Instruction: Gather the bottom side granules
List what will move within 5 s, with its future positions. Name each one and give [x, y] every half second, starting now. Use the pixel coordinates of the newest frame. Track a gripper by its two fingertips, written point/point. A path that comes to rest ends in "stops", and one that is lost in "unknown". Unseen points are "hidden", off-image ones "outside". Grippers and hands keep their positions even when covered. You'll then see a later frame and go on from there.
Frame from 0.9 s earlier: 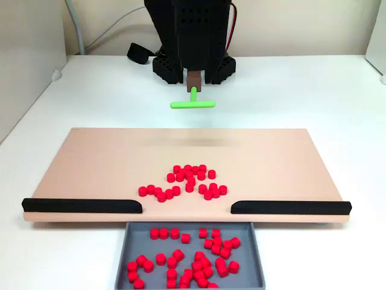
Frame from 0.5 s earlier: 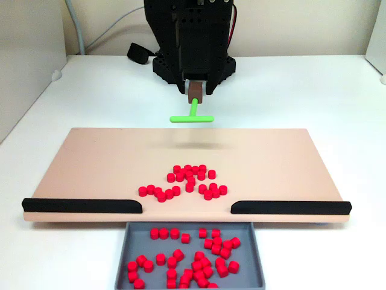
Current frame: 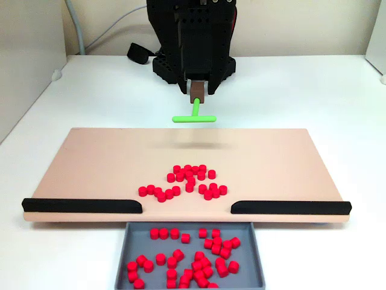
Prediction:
green T-shaped scraper with brown handle: [196, 105] [196, 105] [194, 102] [189, 106] [195, 125] [196, 137] [196, 149] [196, 159] [195, 164] [197, 149] [195, 111]
pile of red granules: [186, 183] [186, 183] [186, 183] [186, 183] [186, 183] [186, 185] [185, 186] [185, 189] [184, 192] stops
gripper: [204, 96]/[193, 96] [204, 96]/[193, 96] [201, 94]/[190, 94] [197, 96]/[186, 95] [203, 114]/[192, 114] [204, 133]/[193, 133] [204, 145]/[193, 145] [201, 157]/[190, 156] [200, 164]/[188, 163] [209, 151]/[197, 150] [203, 94]/[191, 94]

